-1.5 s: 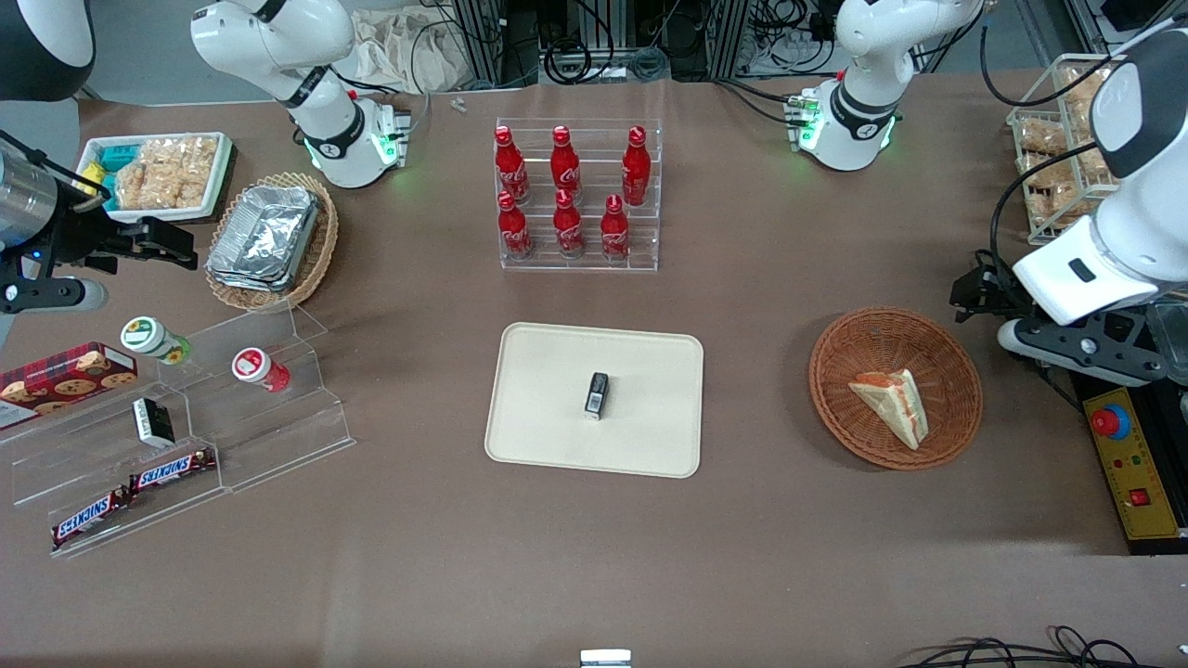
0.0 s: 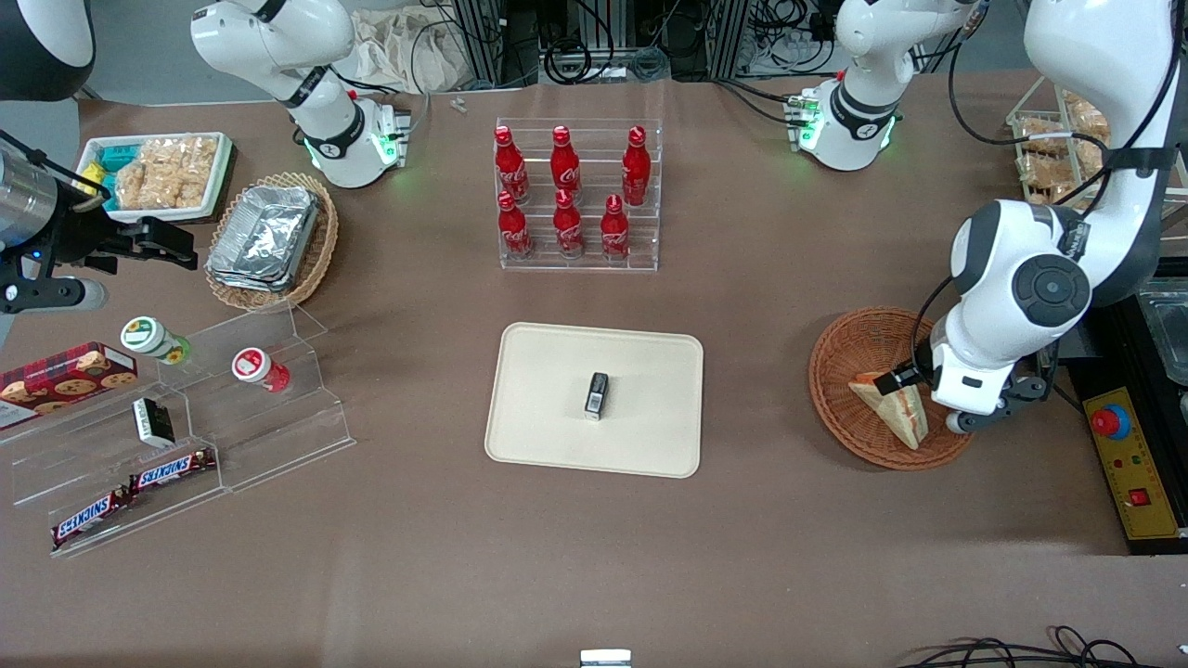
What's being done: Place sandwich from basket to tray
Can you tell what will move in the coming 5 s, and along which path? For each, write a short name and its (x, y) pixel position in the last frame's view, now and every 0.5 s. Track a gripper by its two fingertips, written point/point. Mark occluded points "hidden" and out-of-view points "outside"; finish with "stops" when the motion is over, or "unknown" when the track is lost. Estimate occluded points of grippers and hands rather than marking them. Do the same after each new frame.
triangular sandwich: (895, 403) (895, 403) (895, 403) (898, 406) (878, 401) (827, 383) (742, 388) (676, 408) (666, 414) stops
gripper: (892, 394)/(940, 368) (885, 395)/(930, 370) (892, 406)/(934, 381) (890, 409)/(916, 391) (912, 407)/(925, 399) (888, 378)/(902, 372) (727, 373)/(740, 373) (675, 413)/(686, 414) (656, 412)/(669, 413) (651, 417)/(702, 420) (726, 386)/(789, 388)

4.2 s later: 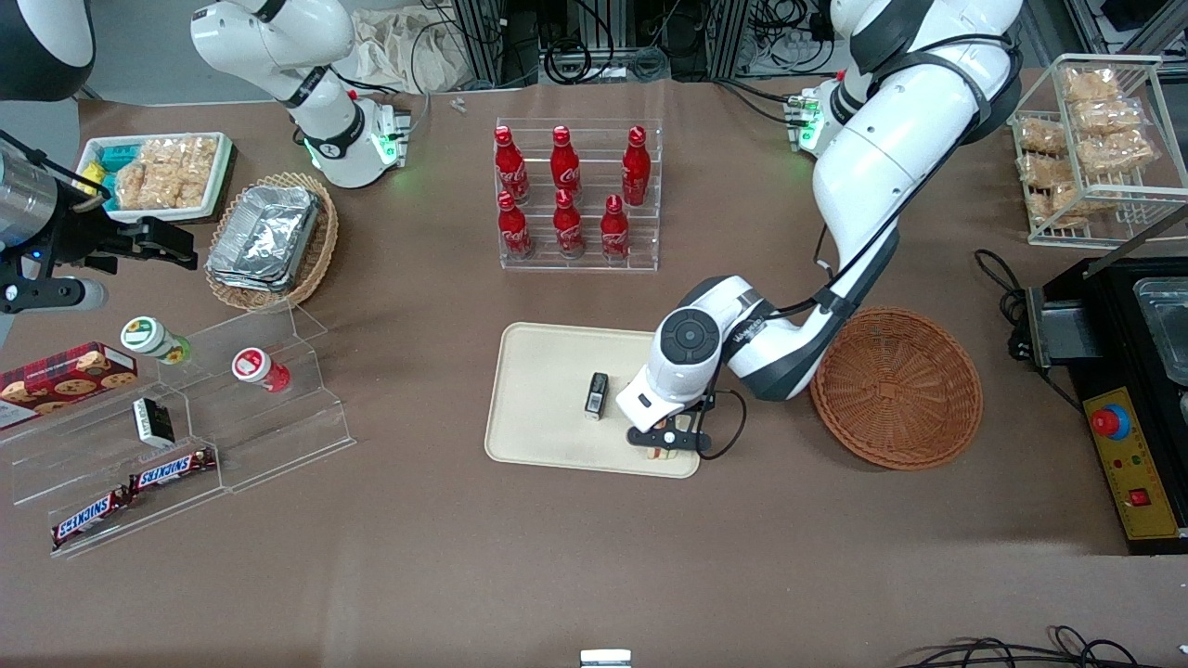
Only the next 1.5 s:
gripper: (650, 415)/(682, 418) (675, 403)/(733, 403) (791, 366)/(856, 371) (911, 342)/(979, 358)

